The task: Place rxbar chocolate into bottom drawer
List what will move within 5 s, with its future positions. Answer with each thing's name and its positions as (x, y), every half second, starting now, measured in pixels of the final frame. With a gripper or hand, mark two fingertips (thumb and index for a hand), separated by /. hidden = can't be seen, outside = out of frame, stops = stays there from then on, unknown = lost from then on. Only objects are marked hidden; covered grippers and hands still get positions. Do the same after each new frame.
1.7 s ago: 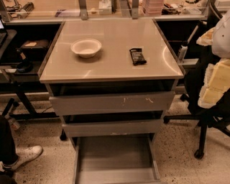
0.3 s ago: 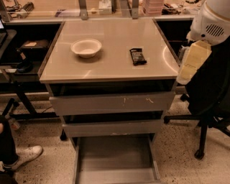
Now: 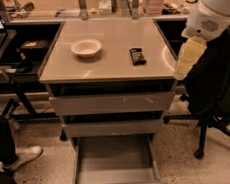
robot gripper with yellow fingers: (178, 78)/(183, 40) (174, 77)/(180, 40) (161, 72)/(169, 39) (147, 68)/(156, 39) (140, 66)/(148, 39) (139, 65)/(147, 39) (136, 61)/(146, 38) (134, 62)/(144, 39) (132, 63)/(143, 41) (130, 65)/(142, 43) (128, 65)/(141, 44)
human hand: outside (12, 123)/(8, 130) (15, 122)/(11, 130) (15, 119)/(13, 126) (6, 112)/(8, 117) (16, 109)/(14, 121) (22, 113)/(19, 125) (22, 116)/(17, 127) (23, 114)/(18, 126) (23, 114)/(19, 126) (22, 118)/(18, 128)

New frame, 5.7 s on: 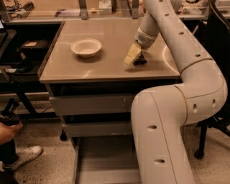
robot gripper with yellow fingers: (125, 66)/(140, 46) (128, 66)/(139, 49) (129, 65)/(138, 52) (130, 63)/(137, 54) (132, 62)/(137, 56) stops
human hand: (20, 122)/(18, 129) (16, 120)/(18, 127) outside outside outside outside outside outside outside outside outside

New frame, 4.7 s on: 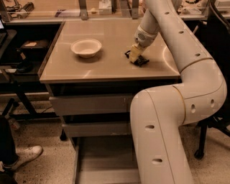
robot gripper with yellow fingers: (132, 62)/(137, 56) (132, 62)/(137, 56) (132, 62)/(137, 56) (132, 62)/(137, 56) (132, 62)/(137, 56) (132, 62)/(137, 56) (132, 62)/(137, 56) (132, 62)/(137, 56) (132, 62)/(137, 56) (130, 63)/(138, 53) (125, 65)/(141, 46)

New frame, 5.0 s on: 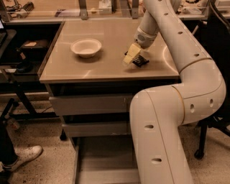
robot gripper with yellow fingers: (125, 65)/(141, 46) (123, 60)/(139, 41) (120, 45)/(135, 29) (123, 49)/(138, 33) (126, 52)/(141, 37) (126, 55)/(143, 38) (124, 55)/(144, 40) (124, 60)/(146, 44) (126, 63)/(145, 48) (129, 65)/(144, 52) (134, 61)/(141, 55)

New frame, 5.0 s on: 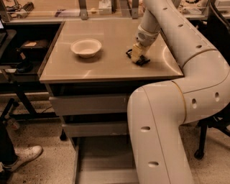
black rxbar chocolate bar: (138, 57) (136, 59) (137, 58) (140, 54) (146, 54) (152, 57) (159, 60) (164, 71) (169, 82) (169, 86) (168, 102)
robot gripper with yellow fingers: (134, 61)/(141, 55) (132, 63)/(139, 56) (133, 61)/(141, 54) (136, 58)/(144, 51) (141, 58)/(150, 52) (147, 62)/(157, 55) (154, 65)/(164, 57) (158, 75)/(169, 69) (163, 86)/(174, 80) (163, 89)/(175, 84) (161, 105)/(174, 102)

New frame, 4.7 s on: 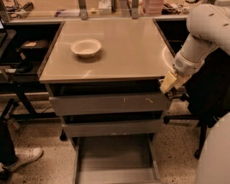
black rxbar chocolate bar: (170, 89) (167, 109) (163, 121) (155, 130) (142, 143) (141, 145) (135, 150) (129, 157) (128, 161) (128, 163) (129, 163)
robot gripper with yellow fingers: (163, 92)/(176, 88) (161, 112)/(173, 108) (156, 123)/(169, 121) (149, 132)/(161, 131) (136, 145)/(148, 144) (135, 147)/(146, 146) (129, 152)/(140, 152) (125, 157)/(134, 159) (124, 160)/(133, 163) (123, 162)/(133, 165) (125, 161)/(133, 166)

